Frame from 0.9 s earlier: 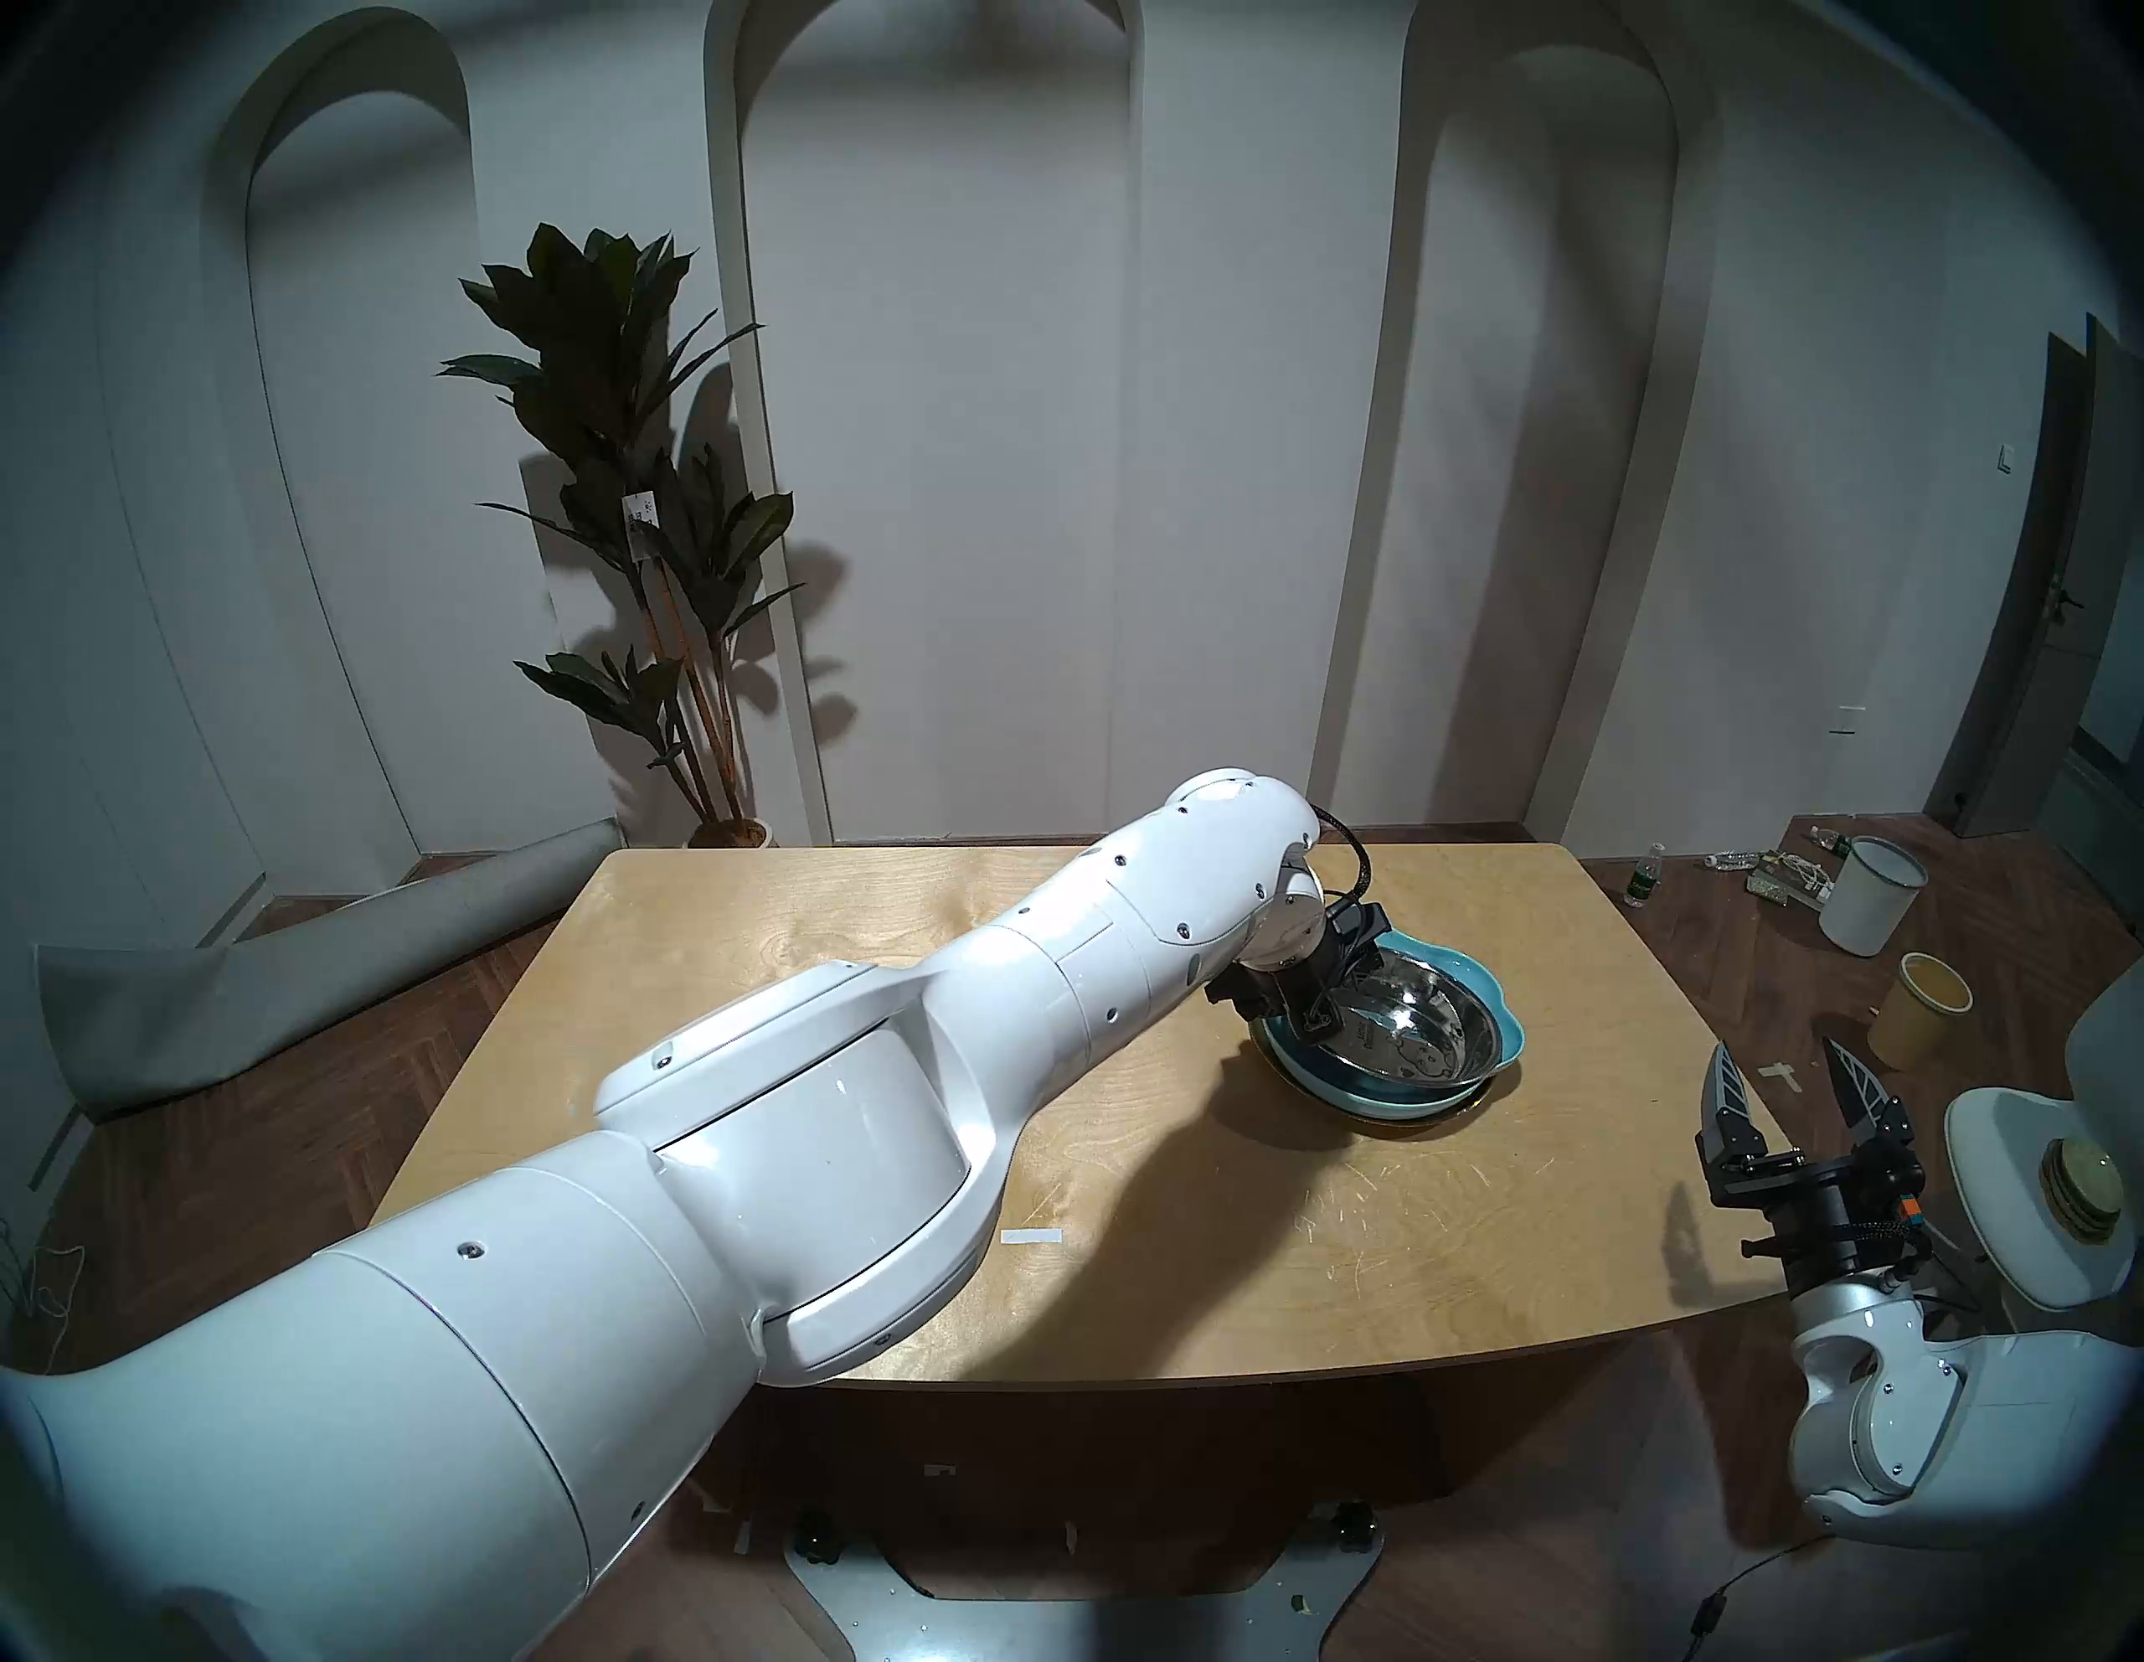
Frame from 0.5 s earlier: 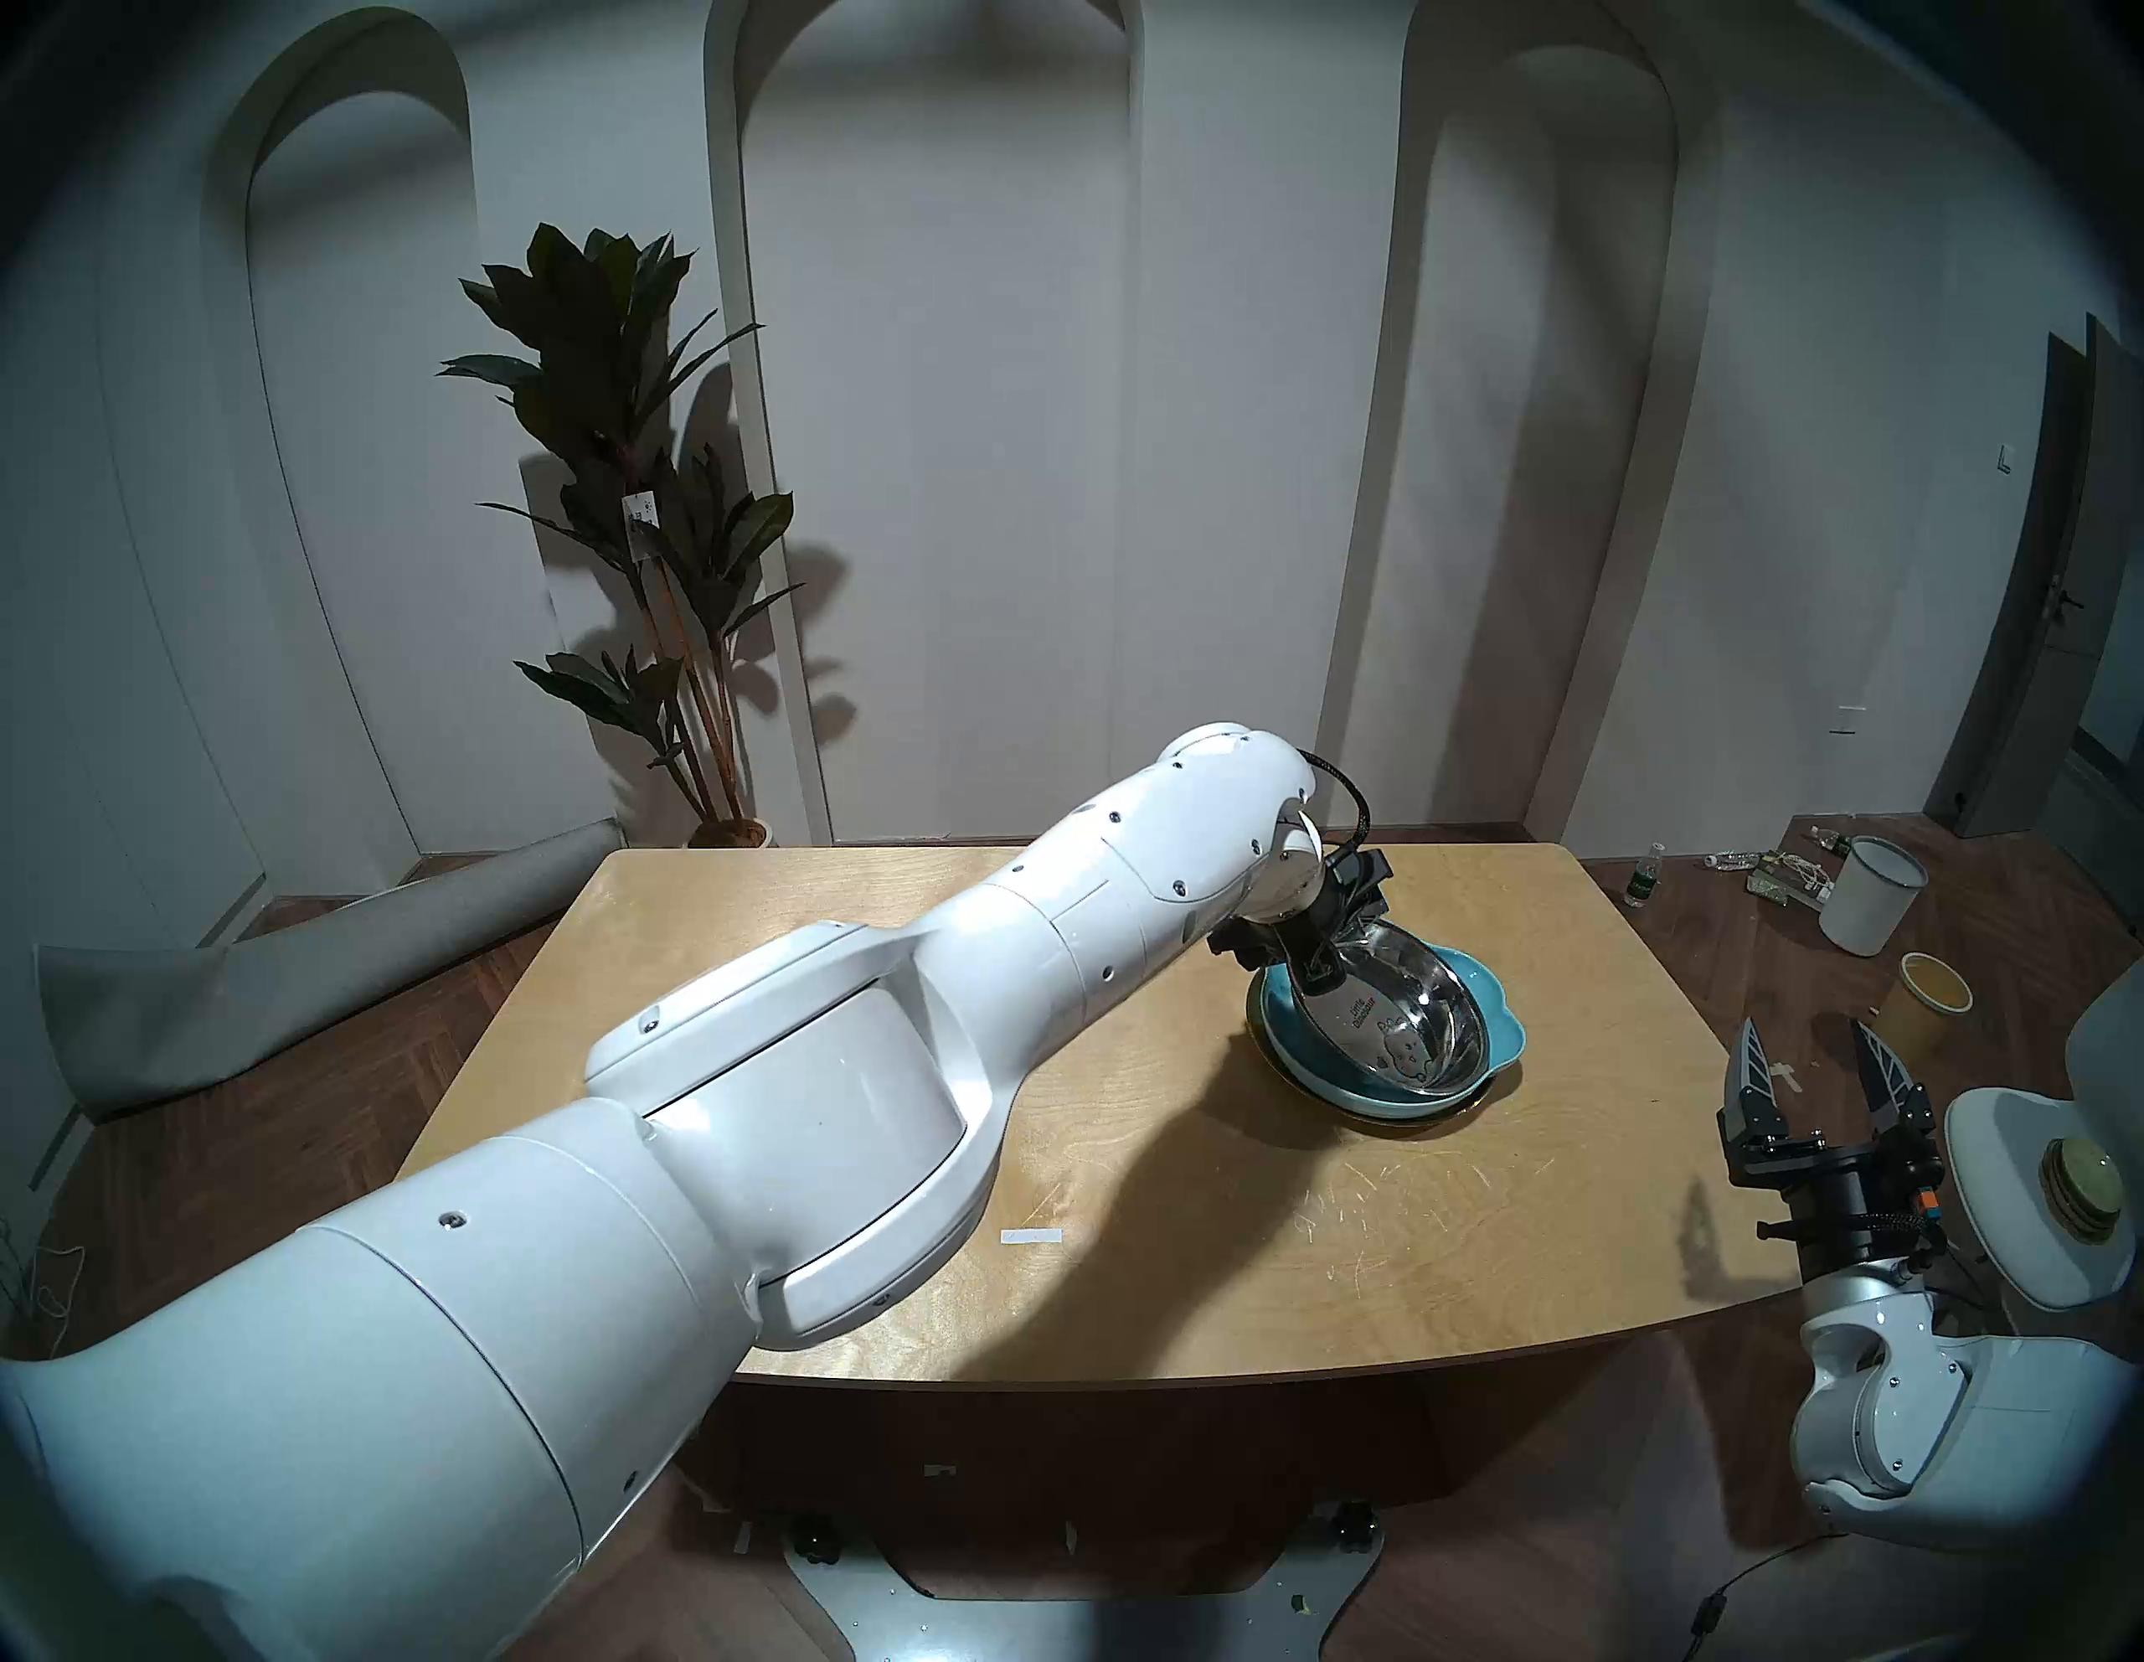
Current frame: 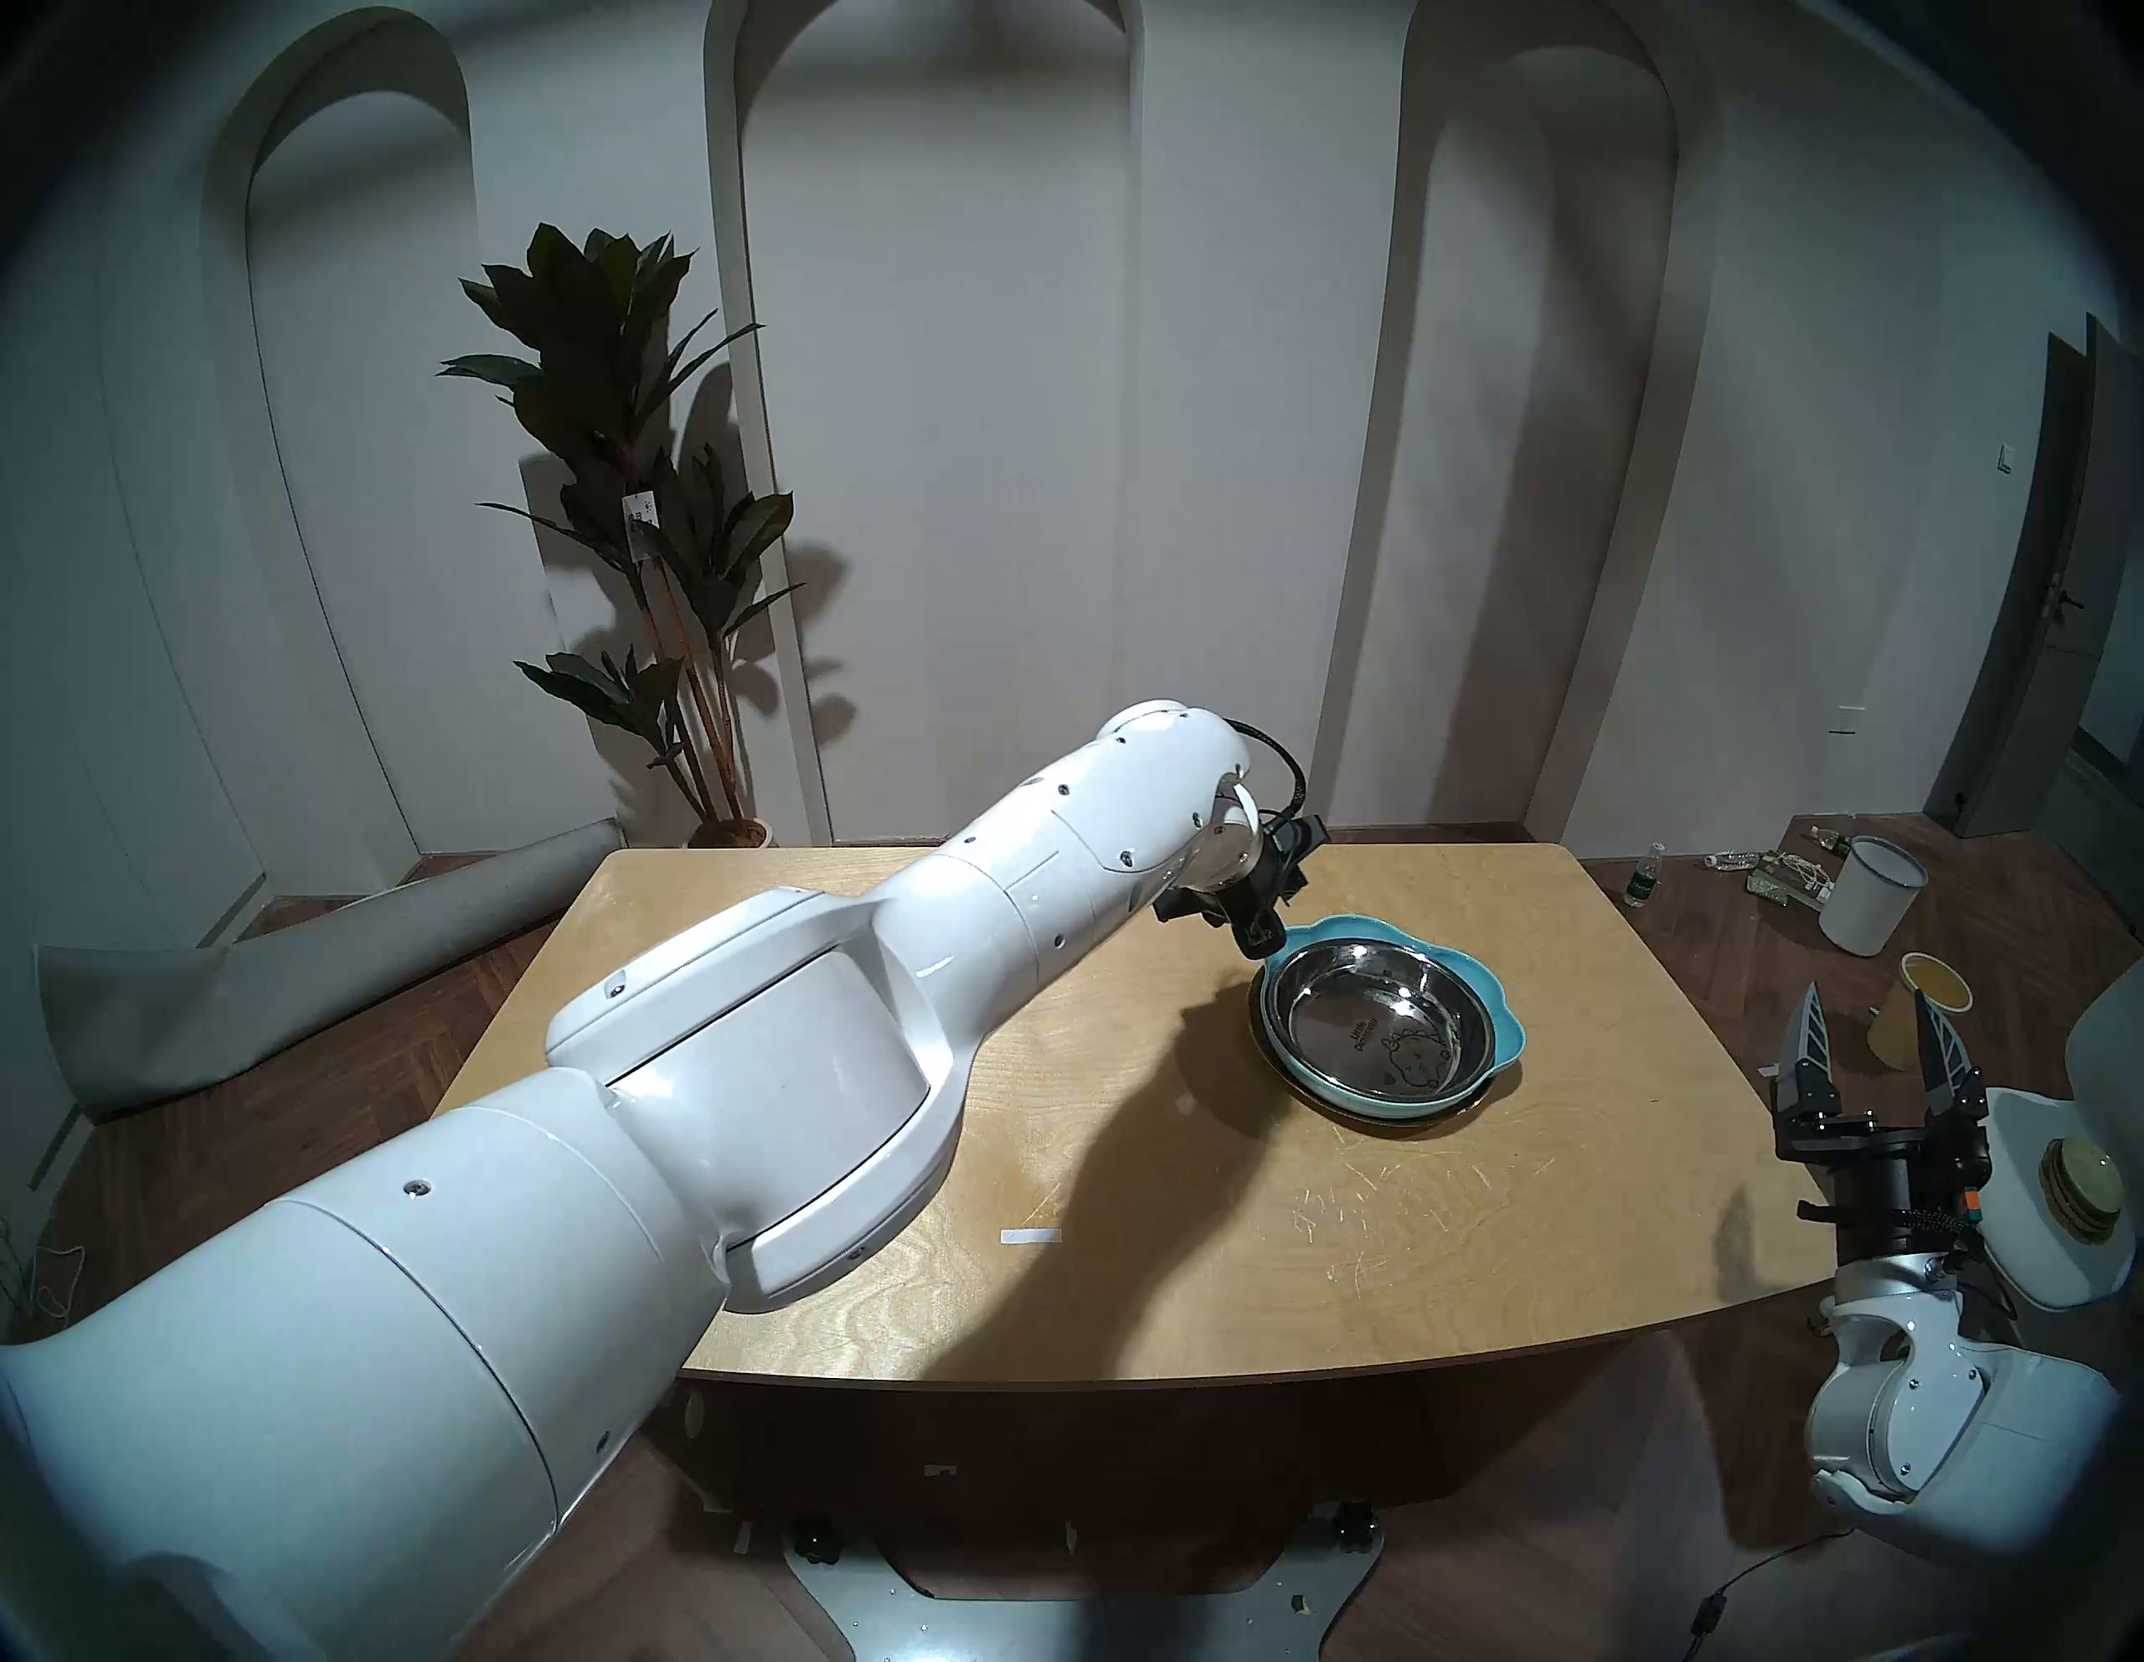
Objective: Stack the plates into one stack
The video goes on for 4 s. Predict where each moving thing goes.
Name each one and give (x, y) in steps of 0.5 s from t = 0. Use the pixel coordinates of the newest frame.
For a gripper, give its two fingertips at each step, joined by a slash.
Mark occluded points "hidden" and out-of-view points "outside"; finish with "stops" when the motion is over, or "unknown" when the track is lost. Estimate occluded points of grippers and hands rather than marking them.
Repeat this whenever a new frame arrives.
robot's left gripper: (1302, 895)/(1240, 924) (1286, 754)/(1246, 801) (1140, 618)/(1121, 701) (1013, 628)/(1011, 709) (942, 633)/(950, 714) (920, 625)/(932, 705) (917, 639)/(930, 718) stops
robot's right gripper: (1894, 984)/(1792, 980) (1941, 995)/(1846, 985) (1973, 865)/(1883, 853) (1964, 706)/(1868, 701) (1906, 642)/(1797, 659) (1844, 643)/(1732, 673) (1809, 658)/(1699, 693) (1798, 679)/(1692, 716) (1800, 695)/(1697, 732)

